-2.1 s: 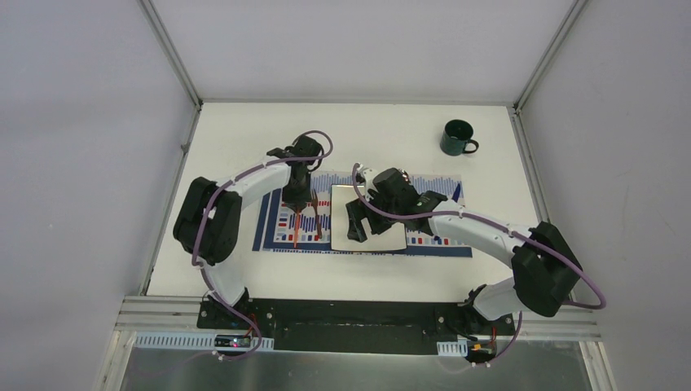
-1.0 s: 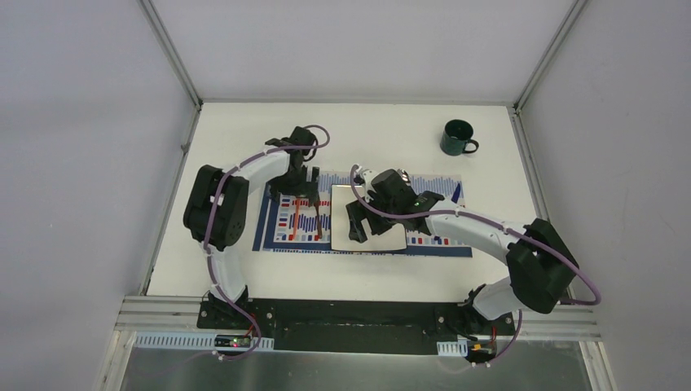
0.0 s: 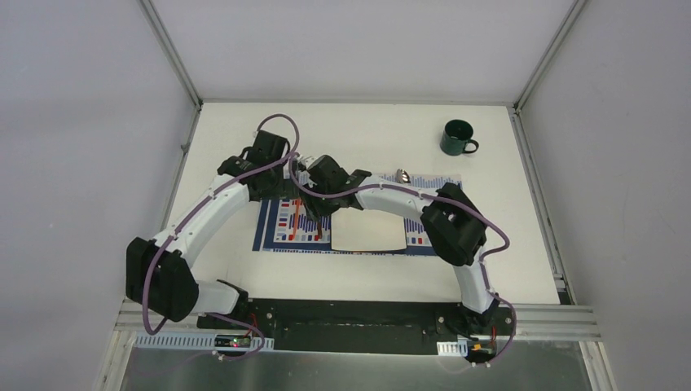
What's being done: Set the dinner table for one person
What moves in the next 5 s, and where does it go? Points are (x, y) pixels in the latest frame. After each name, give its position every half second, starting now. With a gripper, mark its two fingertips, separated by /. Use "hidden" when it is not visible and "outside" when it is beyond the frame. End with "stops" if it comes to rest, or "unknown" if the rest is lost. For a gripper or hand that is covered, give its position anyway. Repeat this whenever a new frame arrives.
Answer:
robot's left gripper: (268, 199)/(298, 192) (263, 194)/(293, 184) (258, 187)/(288, 176) (256, 186)/(287, 174) (256, 185)/(286, 174) (255, 185)/(286, 173) (253, 185)/(284, 173) (251, 184)/(282, 172) (251, 184)/(282, 172) (253, 185)/(283, 173) (259, 185)/(289, 173)
robot's right gripper: (309, 218)/(320, 211) (321, 212)/(321, 212) (326, 210)/(326, 210) (326, 209)/(326, 209) (325, 208)/(325, 208) (323, 212)/(323, 212) (317, 221)/(317, 221) (315, 222)/(315, 222) (317, 220)/(317, 220) (390, 142)/(402, 142) (400, 204)/(416, 204)

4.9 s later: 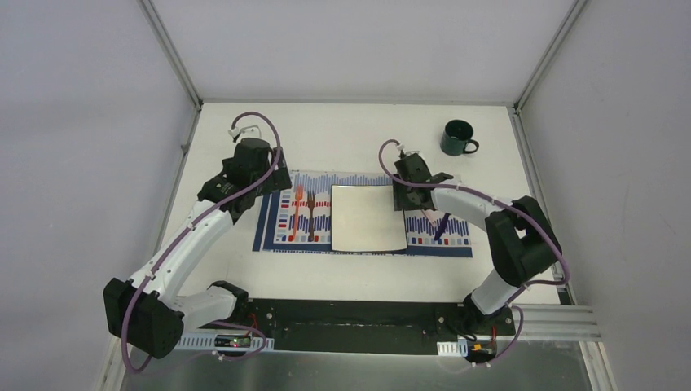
pink-handled spoon: (417, 198) (417, 198) (417, 198) (417, 198) (417, 198) (417, 198) (415, 199) (415, 200) (417, 200) (419, 208) (420, 216)
robot's left gripper: (259, 185)/(289, 174) (259, 185)/(290, 174) (272, 169)/(301, 159) (281, 167)/(308, 160) (280, 167)/(307, 160) (279, 169)/(306, 162) stops
robot's right gripper: (400, 205)/(415, 205) (403, 200)/(416, 200) (426, 107)/(448, 107) (423, 174)/(444, 174) (418, 182)/(437, 183) (415, 198)/(431, 199) (415, 207)/(430, 209) (415, 206)/(426, 208) (418, 208)/(420, 209) (421, 215)/(421, 215) (419, 225)/(420, 225)

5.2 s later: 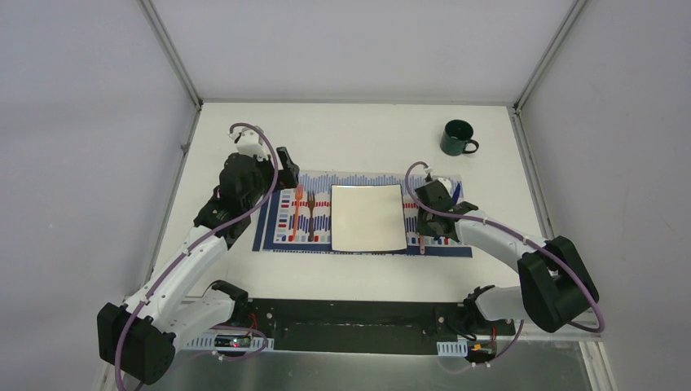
robot's right gripper: (421, 229)/(421, 229) (414, 218)/(428, 220) (437, 207)/(454, 213) (440, 212)/(452, 218) (440, 213)/(451, 219) (442, 215)/(451, 220) (446, 217)/(446, 218) (445, 220)/(446, 220) (443, 222)/(457, 228) (439, 222)/(439, 222) (436, 232)/(436, 232)

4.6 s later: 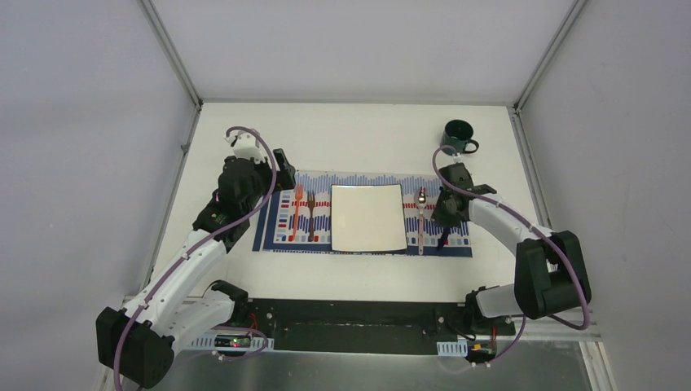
robot's right gripper: (436, 223)/(436, 223) (438, 234)/(438, 234) (445, 237)/(445, 237) (435, 235)/(435, 235) (430, 241)/(430, 241) (433, 242)/(433, 242) (445, 247)/(445, 247) (439, 246)/(439, 246) (428, 220)/(428, 220) (426, 222)/(426, 222) (414, 220)/(414, 220)

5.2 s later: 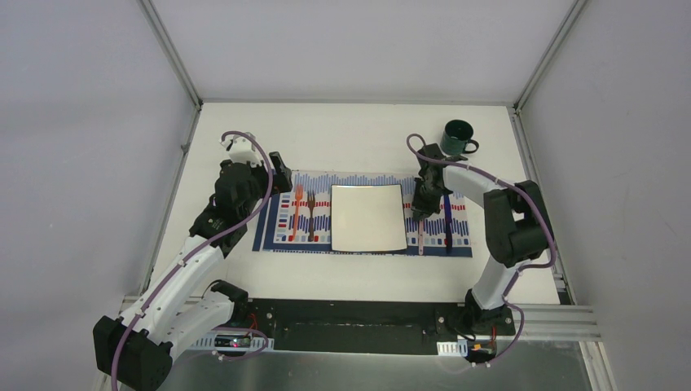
pink-handled spoon: (421, 220) (427, 221) (433, 223) (433, 223) (433, 223) (434, 223) (435, 223) stops
robot's right gripper: (414, 220)/(414, 220) (422, 219)/(422, 219) (430, 220)/(430, 220) (422, 228)/(425, 229) (426, 232)/(426, 232) (419, 241)/(419, 241) (422, 242)/(422, 242) (433, 244)/(433, 244) (435, 243)/(435, 243) (436, 243)/(436, 243) (414, 211)/(428, 214)

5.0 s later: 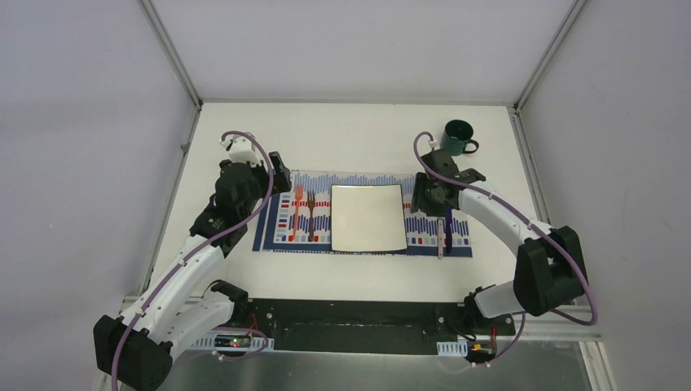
square white plate: (368, 218) (368, 218) (366, 218) (364, 218) (361, 218) (358, 217) stops
robot's right gripper: (413, 210)/(426, 213) (397, 215)/(408, 220) (397, 214)/(399, 216) (397, 215)/(399, 216) (395, 219)/(396, 220) (392, 218)/(393, 219) (389, 215)/(390, 215) (389, 215)/(390, 215) (388, 214)/(389, 215) (382, 214)/(393, 218) (414, 167)/(428, 171)

